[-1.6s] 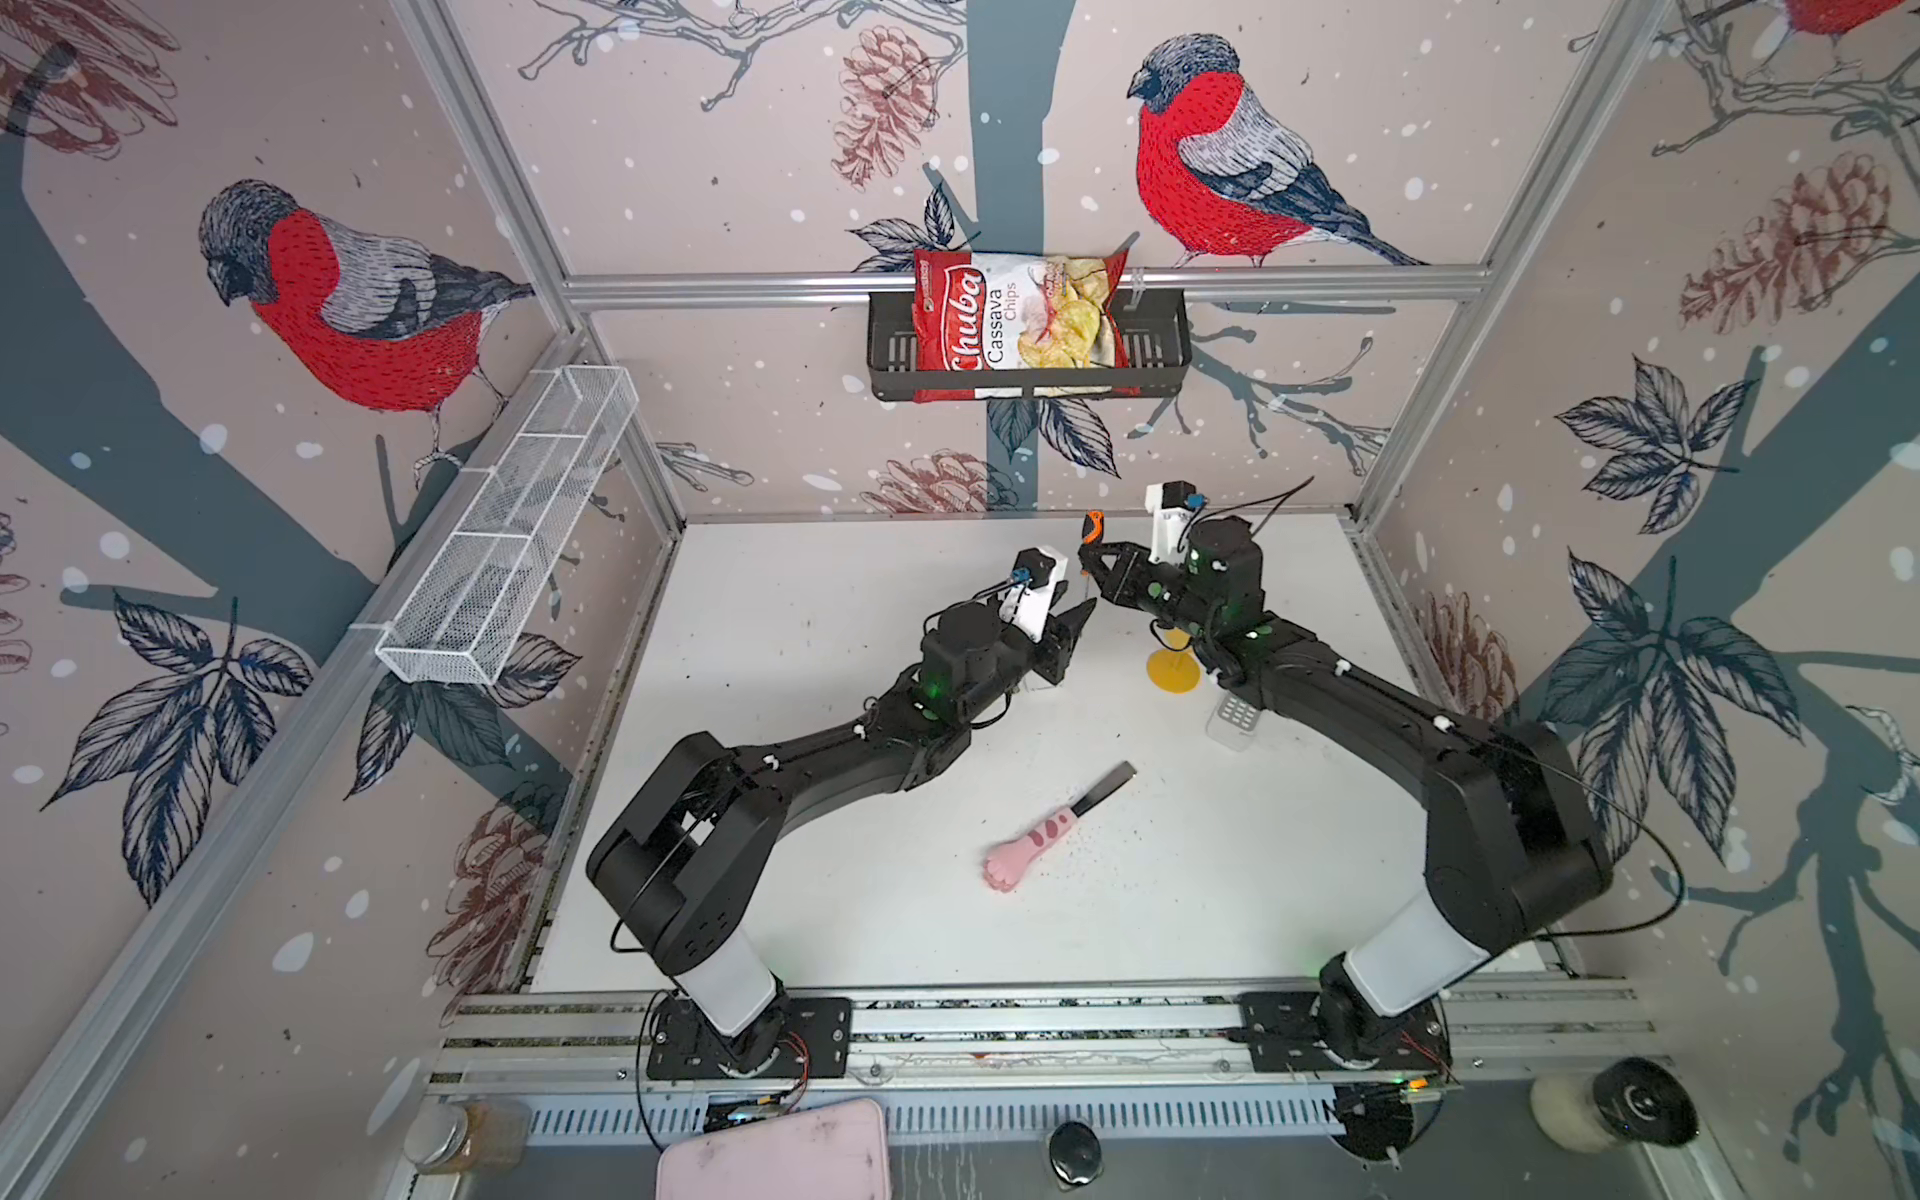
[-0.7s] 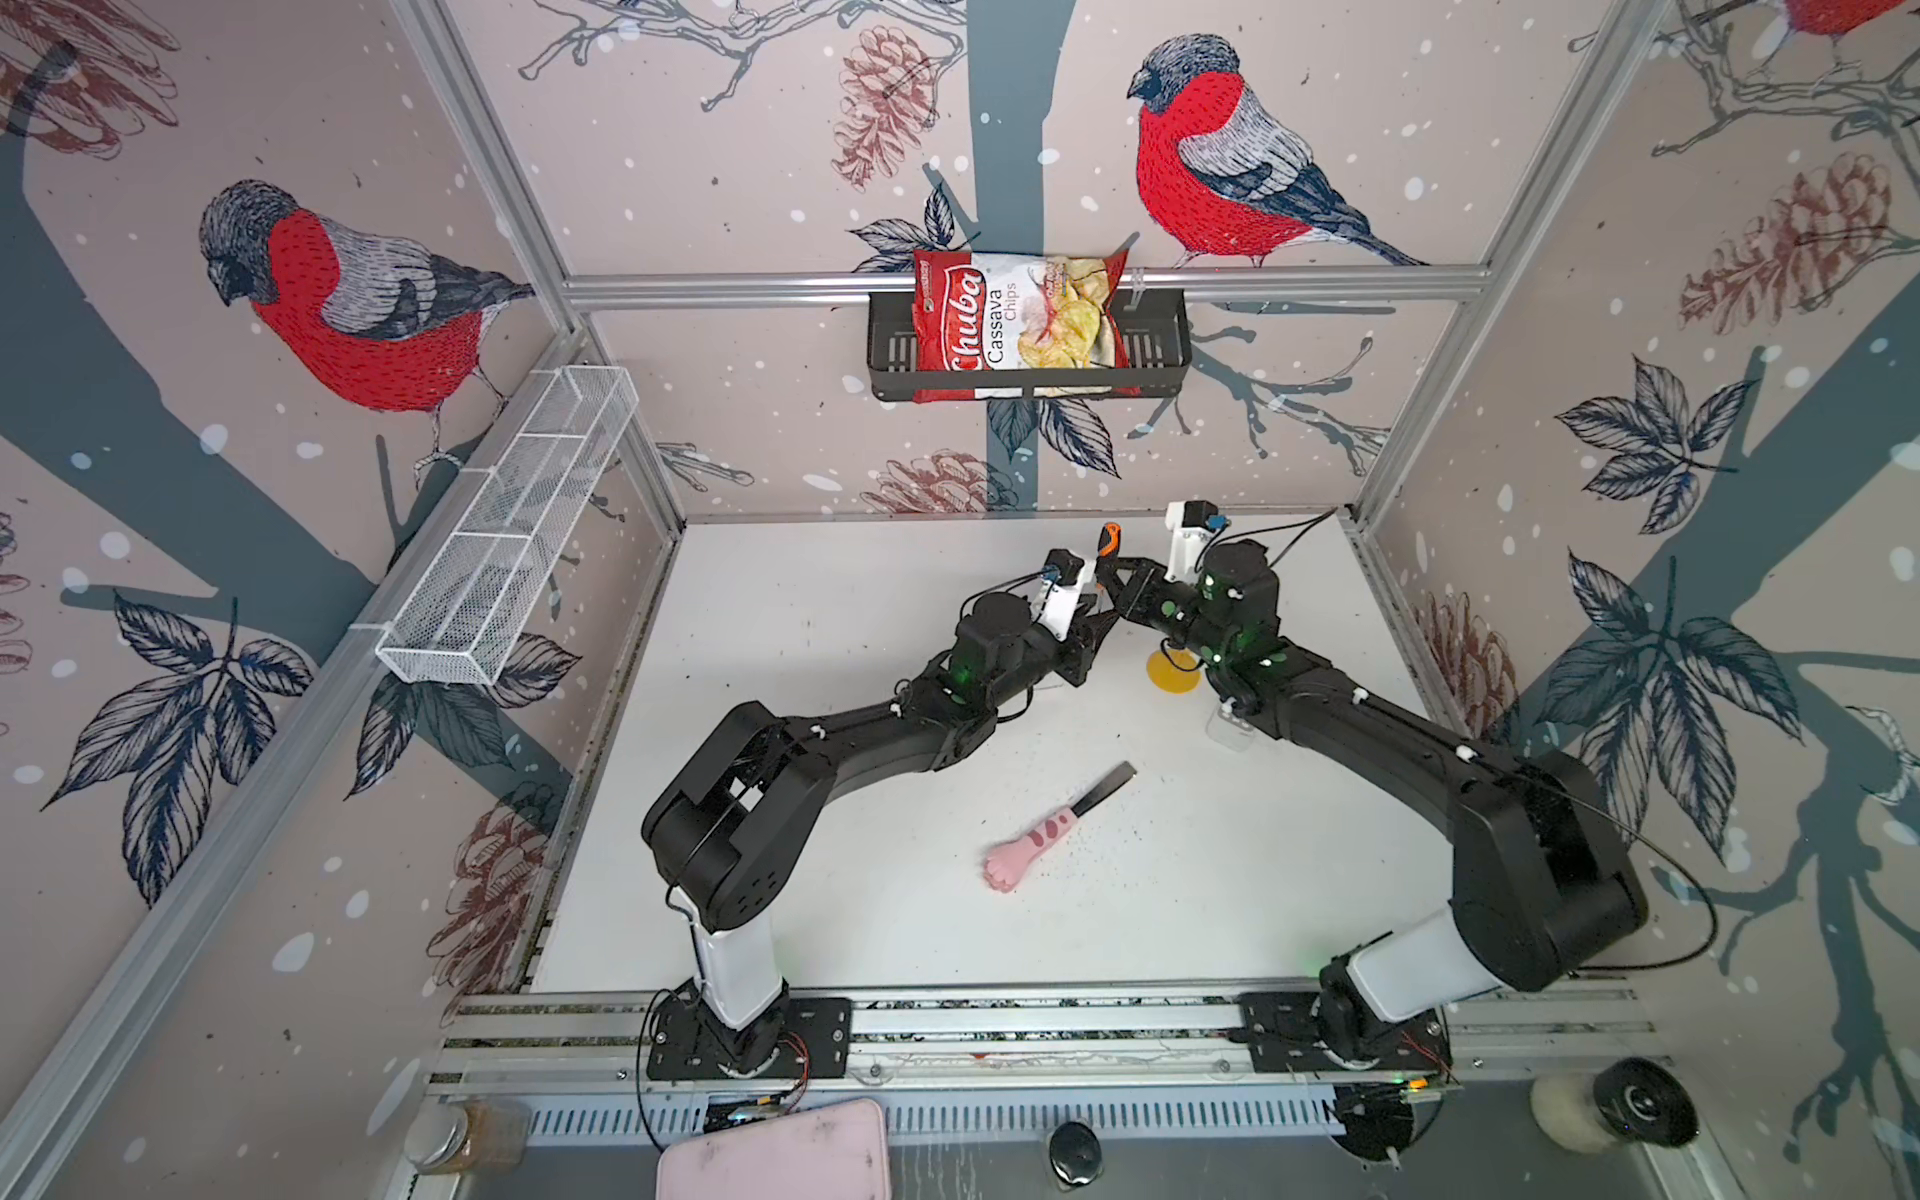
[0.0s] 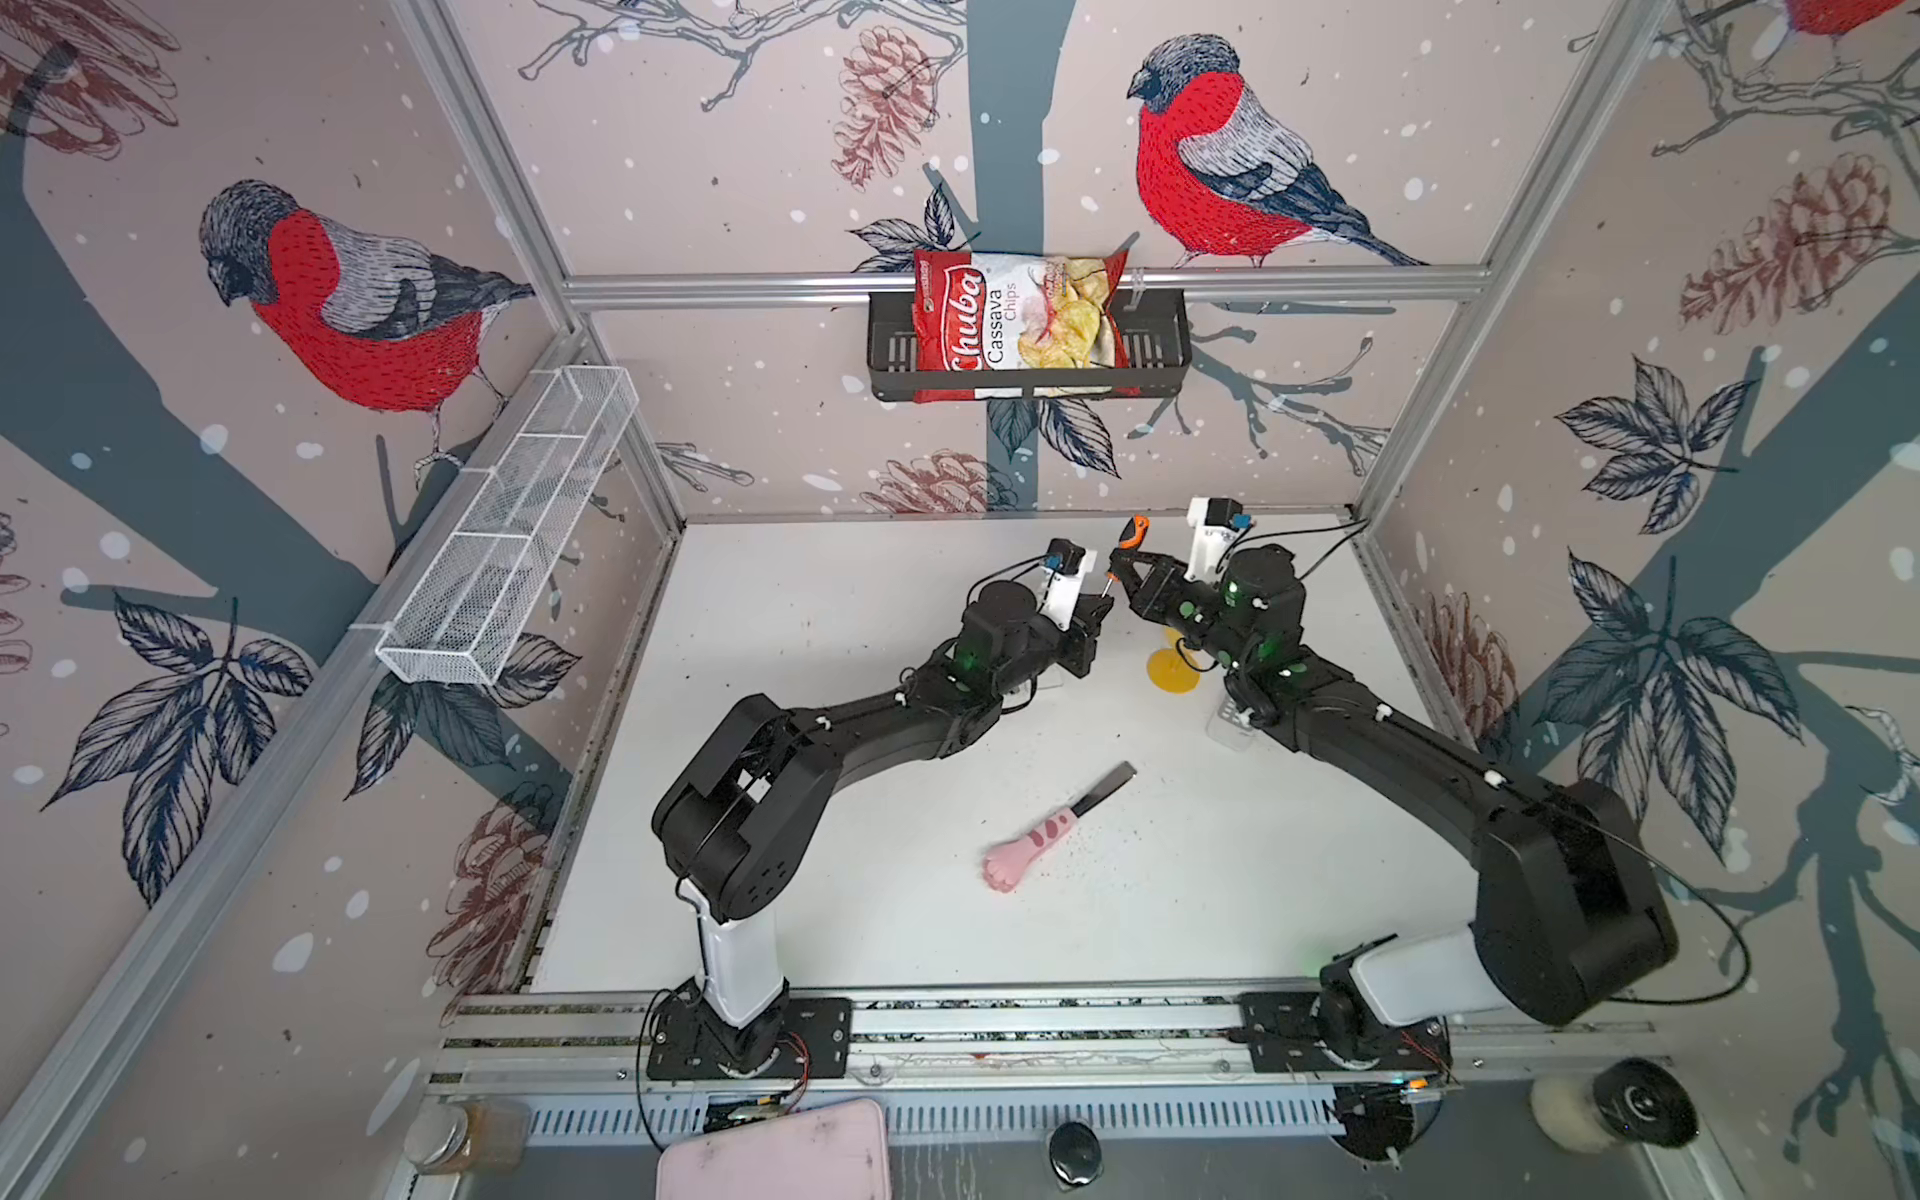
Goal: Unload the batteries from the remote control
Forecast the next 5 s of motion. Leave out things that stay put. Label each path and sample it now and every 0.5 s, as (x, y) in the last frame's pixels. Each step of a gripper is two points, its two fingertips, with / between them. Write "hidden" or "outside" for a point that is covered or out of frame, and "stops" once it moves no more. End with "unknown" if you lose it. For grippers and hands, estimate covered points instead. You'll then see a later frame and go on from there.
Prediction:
orange and black screwdriver: (1119, 555) (1105, 565) (1098, 581) (1099, 601) (1101, 610) (1098, 609) (1089, 602) (1077, 598) (1059, 592) stops
robot's left gripper: (1107, 598)/(1110, 599) (1065, 584)/(1066, 586) (1055, 613)/(1056, 615) (1065, 622)/(1066, 624) (1067, 633)/(1068, 635) (1055, 612)/(1067, 654) (990, 623)/(1012, 672) (981, 602)/(1005, 648) (997, 591)/(1016, 633) (1004, 584)/(1015, 608) (1010, 586)/(1014, 594)
robot's right gripper: (1115, 555)/(1123, 558) (1128, 528)/(1152, 533) (1109, 558)/(1126, 557) (1084, 599)/(1094, 591) (1082, 614)/(1084, 610) (1085, 612)/(1088, 609) (1091, 586)/(1096, 588) (1085, 589)/(1090, 591) (1061, 579)/(1067, 582) stops

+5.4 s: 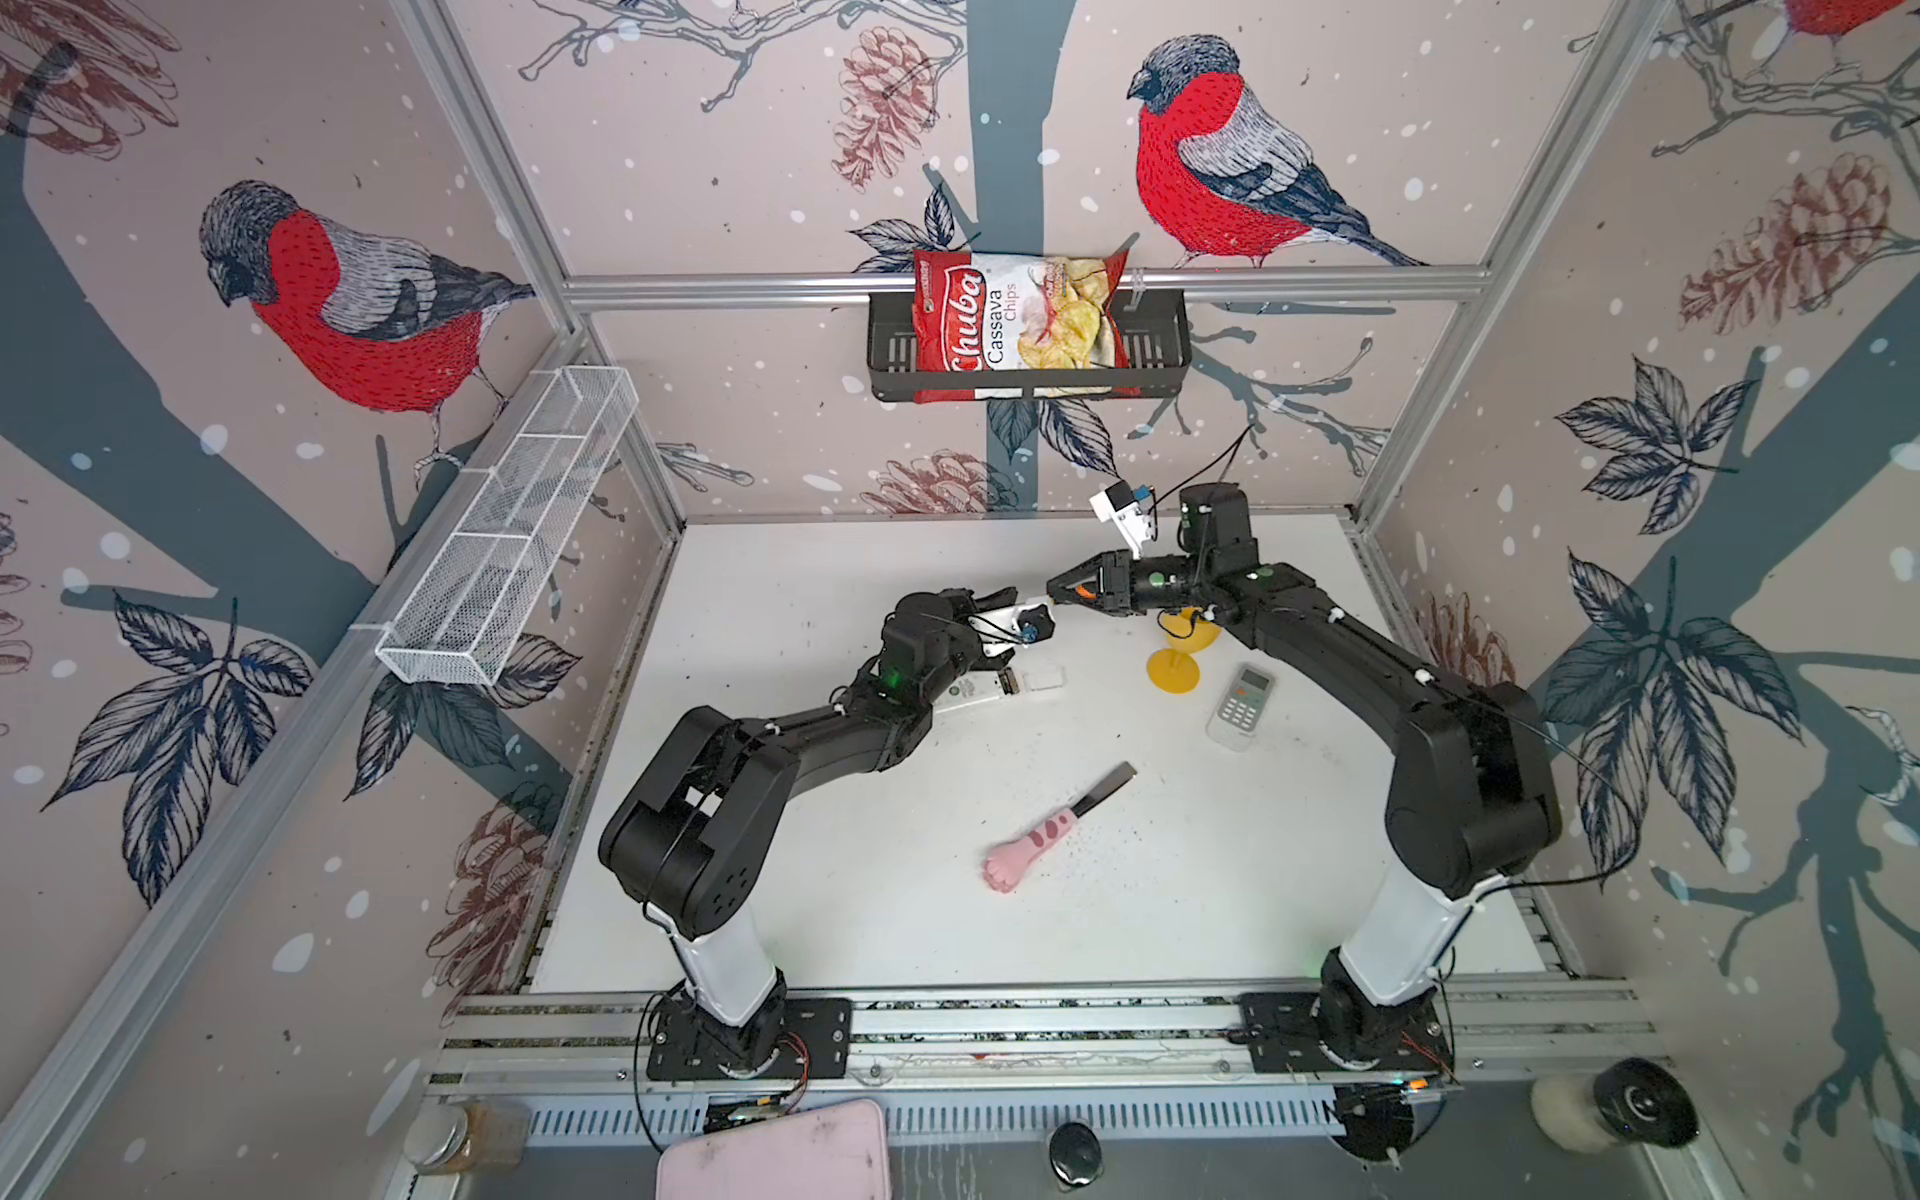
orange and black screwdriver: (1053, 594) (1059, 597) (1069, 614) (1073, 620) (1075, 631) (1077, 643) (1072, 656) (1076, 655) (1075, 671) (1079, 684) (1087, 694)
robot's left gripper: (1014, 588)/(1015, 590) (1028, 599)/(1029, 601) (1033, 620)/(1034, 622) (1030, 623)/(1030, 625) (951, 582)/(999, 643) (851, 611)/(923, 610) (844, 673)/(910, 665) (853, 694)/(918, 690) stops
robot's right gripper: (1047, 588)/(1053, 589) (1052, 594)/(1063, 593) (1058, 616)/(1065, 613) (1057, 620)/(1061, 618) (1076, 611)/(1080, 610) (1075, 635)/(1082, 635) (1068, 655)/(1076, 658) (1076, 654)/(1084, 657) (1073, 674)/(1082, 668) (1078, 682)/(1087, 671) (1089, 705)/(1097, 692)

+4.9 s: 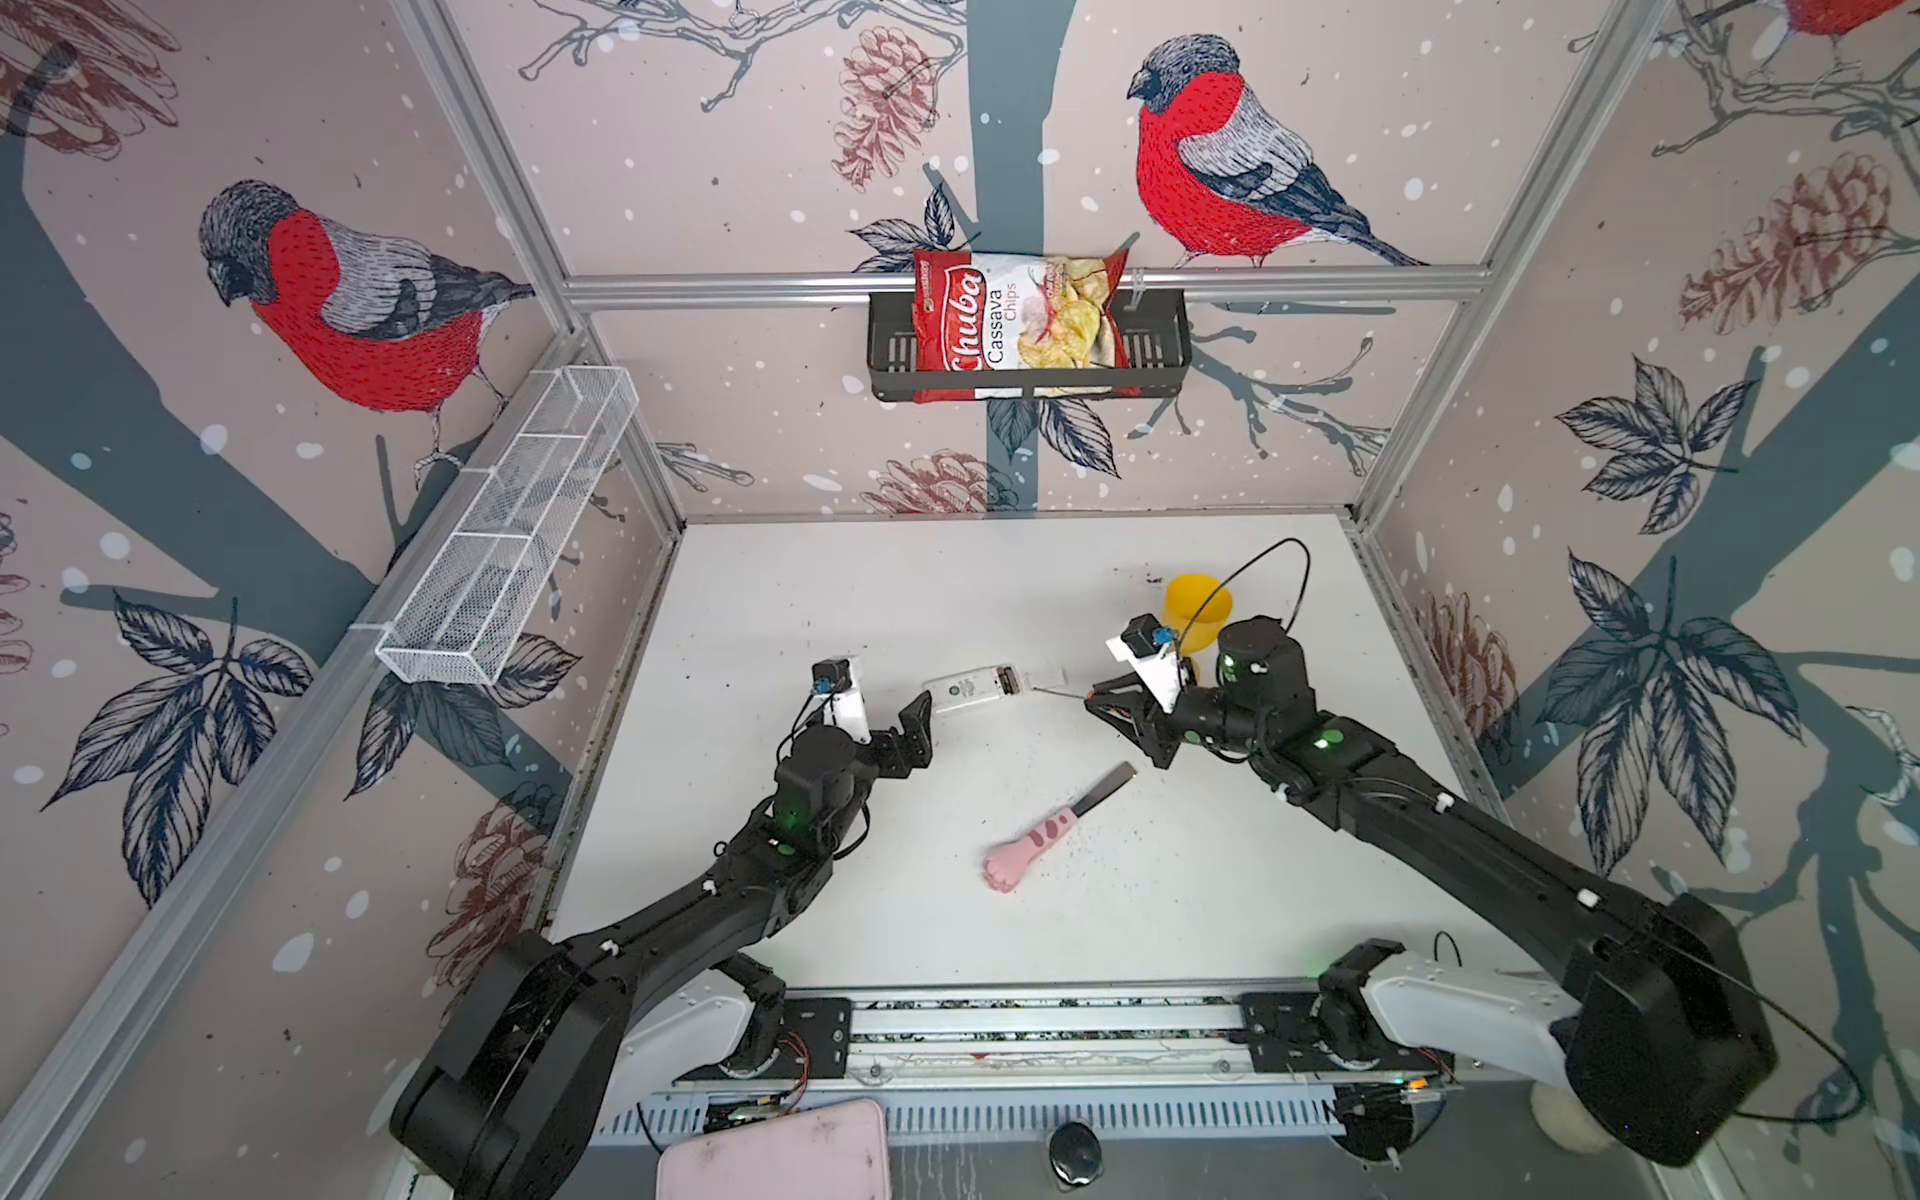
orange and black screwdriver: (1086, 696) (1092, 684) (1097, 669) (1068, 666) (1068, 663) (1056, 666) (1050, 679) (1046, 689) stops
robot's left gripper: (862, 695)/(927, 695) (862, 696)/(926, 695) (862, 702)/(925, 701) (897, 711)/(952, 710) (917, 712)/(967, 710) (903, 710)/(958, 703) (882, 709)/(937, 699) (871, 685)/(927, 674) (881, 665)/(939, 658) (897, 670)/(956, 665) (912, 680)/(960, 677)
robot's right gripper: (1087, 705)/(1095, 691) (1094, 685)/(1102, 675) (1106, 673)/(1111, 665) (1068, 668)/(1076, 660) (1068, 663)/(1077, 655) (1054, 668)/(1062, 659) (1043, 679)/(1051, 670) (1038, 699)/(1046, 689) stops

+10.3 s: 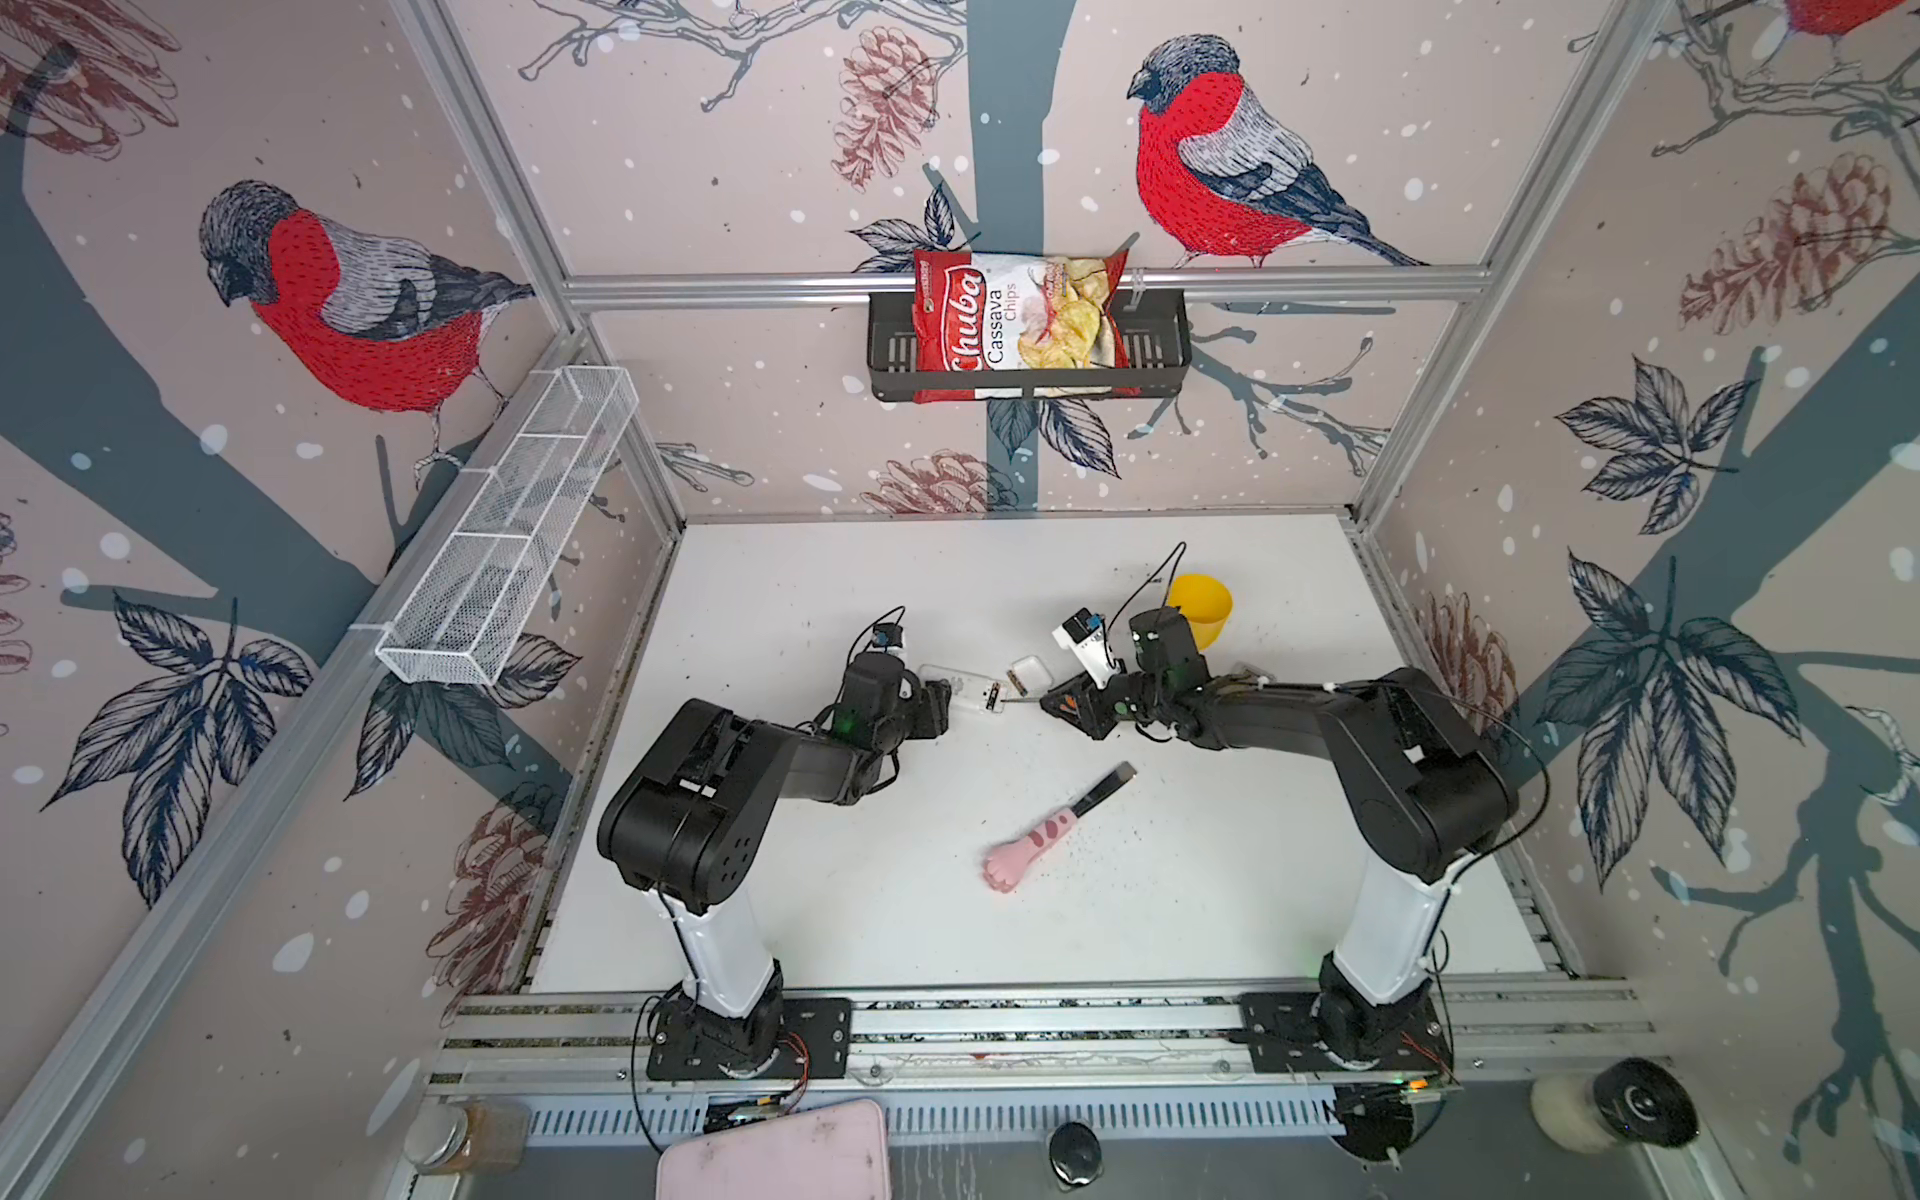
orange and black screwdriver: (1047, 702) (1046, 697) (1045, 686) (1043, 682) (1040, 695) (1039, 691) (1042, 671) (1047, 621) (1045, 578) (1048, 597) (1045, 608)
small battery: (990, 696) (992, 693) (994, 690) (995, 686) (993, 682) (993, 674) (994, 662) (996, 627) (1001, 599) stops
robot's right gripper: (1041, 705)/(1049, 698) (1032, 704)/(1040, 697) (1032, 689)/(1039, 682) (1035, 676)/(1044, 670) (1032, 703)/(1039, 695) (1035, 695)/(1044, 687) (1035, 683)/(1045, 675) (1037, 621)/(1047, 615) (1030, 577)/(1042, 574) (1031, 604)/(1043, 601) (1037, 618)/(1049, 614)

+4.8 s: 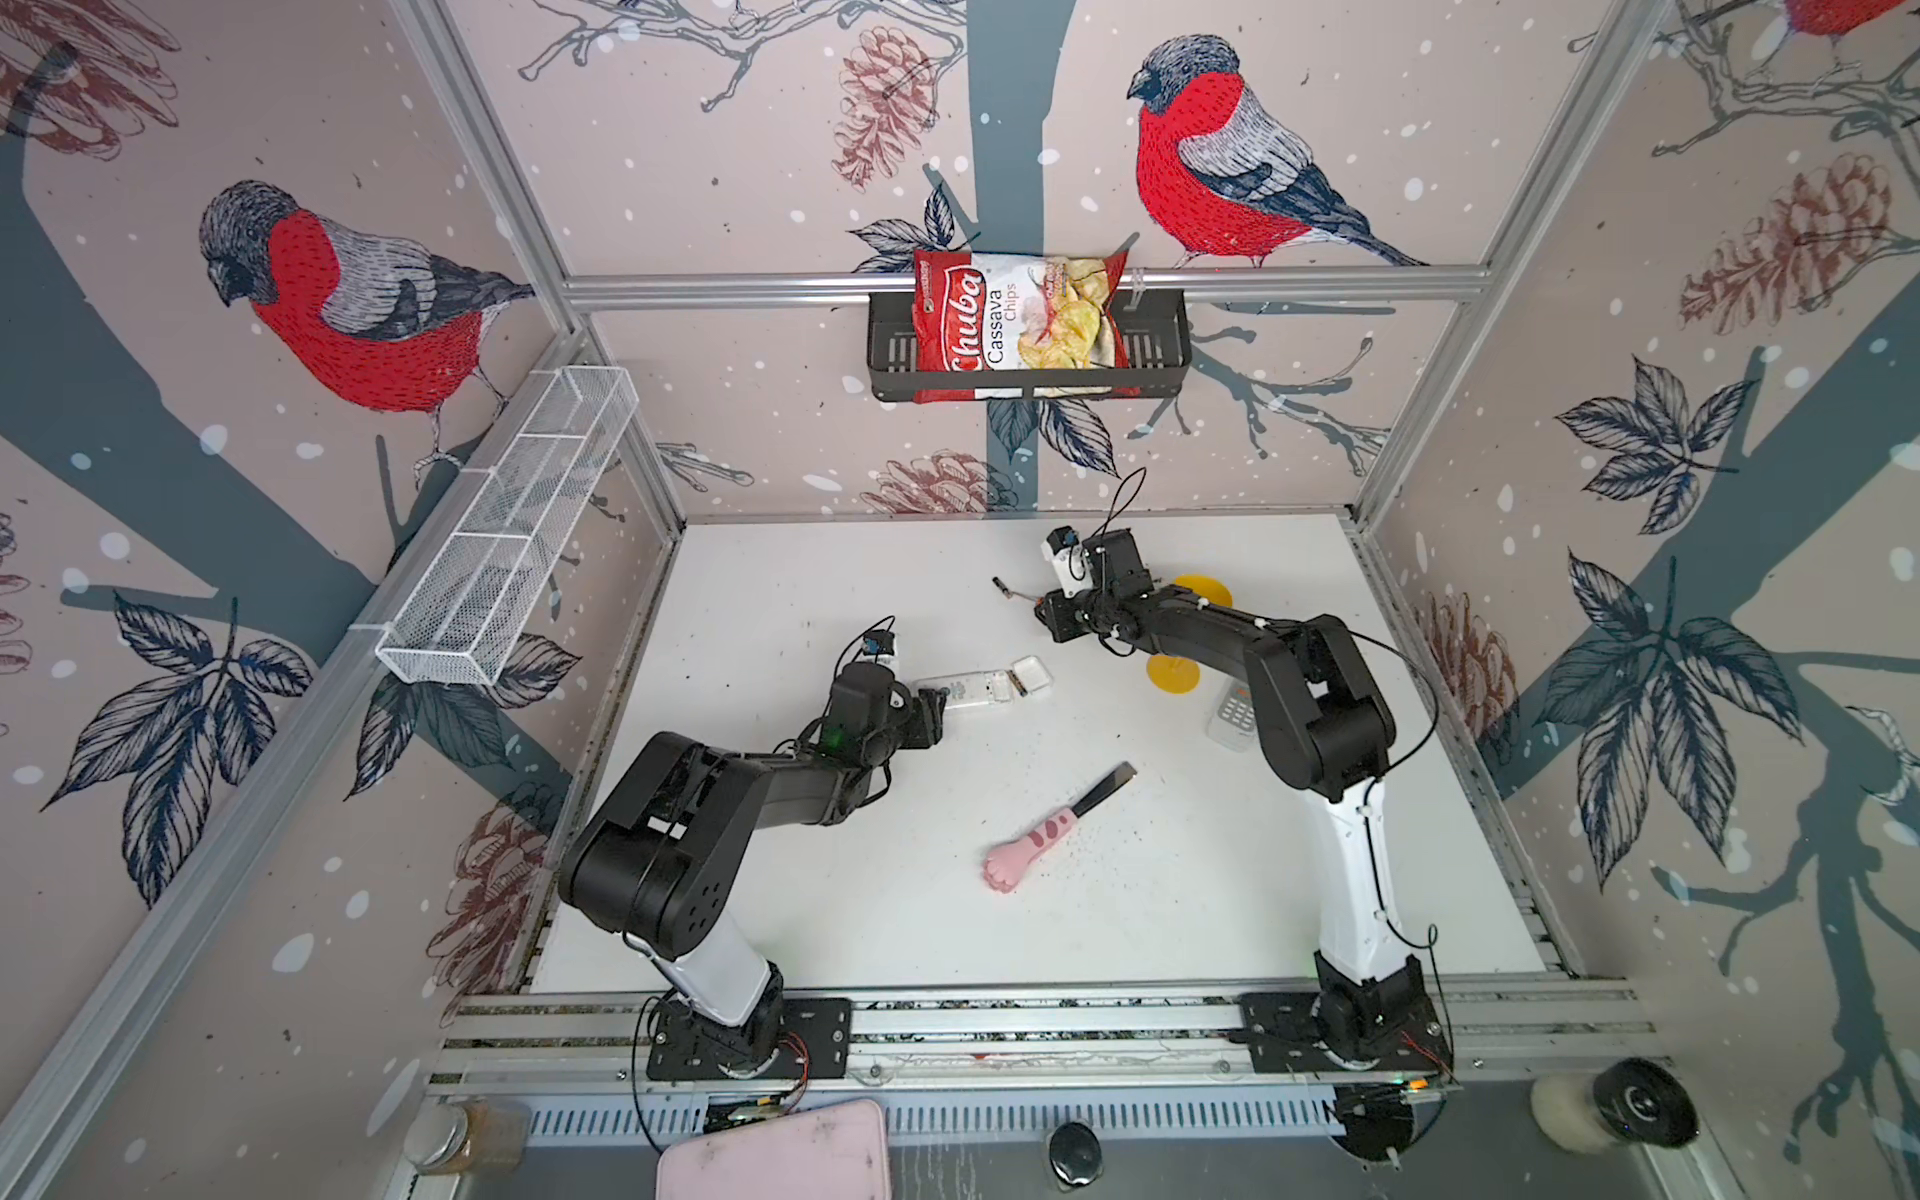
orange and black screwdriver: (1050, 606) (1038, 611) (1026, 617) (1020, 622) (1035, 624) (1076, 649) (1092, 667) stops
small battery: (999, 585) (992, 597) (984, 609) (978, 620) stops
robot's left gripper: (904, 697)/(944, 696) (901, 691)/(941, 689) (888, 687)/(938, 685) (878, 686)/(933, 683) (871, 684)/(935, 680) (864, 691)/(929, 688) (862, 701)/(927, 699) (862, 700)/(926, 699) (861, 674)/(926, 671) stops
robot's right gripper: (1034, 613)/(1046, 609) (1031, 596)/(1043, 593) (1006, 611)/(1016, 607) (1006, 637)/(1015, 632) (1023, 636)/(1032, 630) (1064, 654)/(1077, 649) (1084, 675)/(1101, 669) (1073, 665)/(1105, 654) (1140, 668)/(1212, 669) (1291, 674)/(1342, 712) (1250, 645)/(1307, 680)

